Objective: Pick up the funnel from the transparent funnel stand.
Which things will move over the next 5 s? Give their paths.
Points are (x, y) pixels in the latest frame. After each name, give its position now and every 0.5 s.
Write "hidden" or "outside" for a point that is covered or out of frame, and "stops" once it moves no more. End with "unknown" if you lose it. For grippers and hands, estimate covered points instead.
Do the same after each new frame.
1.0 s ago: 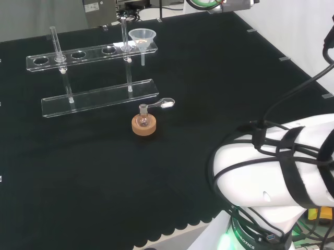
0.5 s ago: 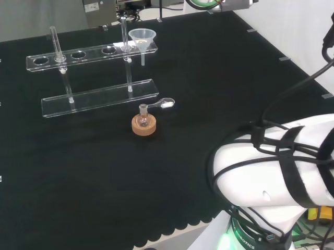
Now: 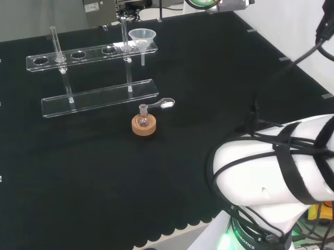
robot's hand: outside outside outside outside (137, 11) (137, 20) (137, 28) (138, 33) (138, 35) (138, 36) (144, 41)

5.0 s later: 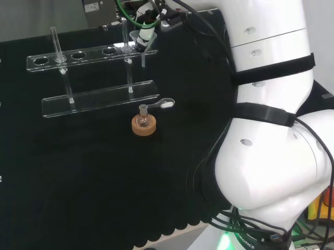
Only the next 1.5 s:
translucent plastic funnel: (143, 43) (143, 37) (144, 23) (146, 16)
robot's hand: (144, 41) (142, 40) (142, 21) (144, 16)

